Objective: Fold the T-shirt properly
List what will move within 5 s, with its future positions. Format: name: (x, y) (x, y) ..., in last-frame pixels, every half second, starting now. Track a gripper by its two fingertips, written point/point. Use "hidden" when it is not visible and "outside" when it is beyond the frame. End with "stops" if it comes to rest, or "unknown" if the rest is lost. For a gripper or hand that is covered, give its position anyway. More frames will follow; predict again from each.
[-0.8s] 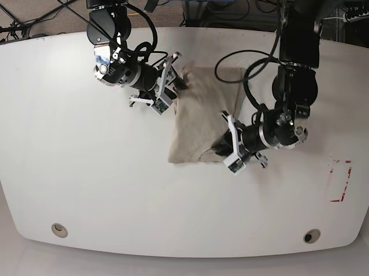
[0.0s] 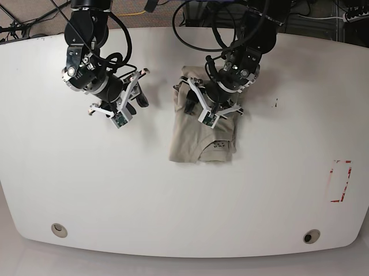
beige folded T-shirt: (206, 115) (255, 124) (334, 122) (358, 114) (359, 117) stops
robot's left gripper: (204, 124)/(191, 118) (250, 130)/(238, 126) (340, 125)/(329, 122) outside/(360, 124) (336, 160)/(323, 155) (302, 136)/(289, 131) (282, 64)/(267, 60) (271, 10)/(258, 7) outside outside (268, 6)/(257, 6)
robot's right gripper: (146, 107)/(136, 113) (133, 109)/(122, 114) (128, 110)/(117, 116) (128, 111)/(118, 116) (120, 130)/(108, 135) (103, 109)/(92, 111) (107, 50)/(96, 52) (132, 6)/(123, 8) outside outside (139, 4)/(134, 4)

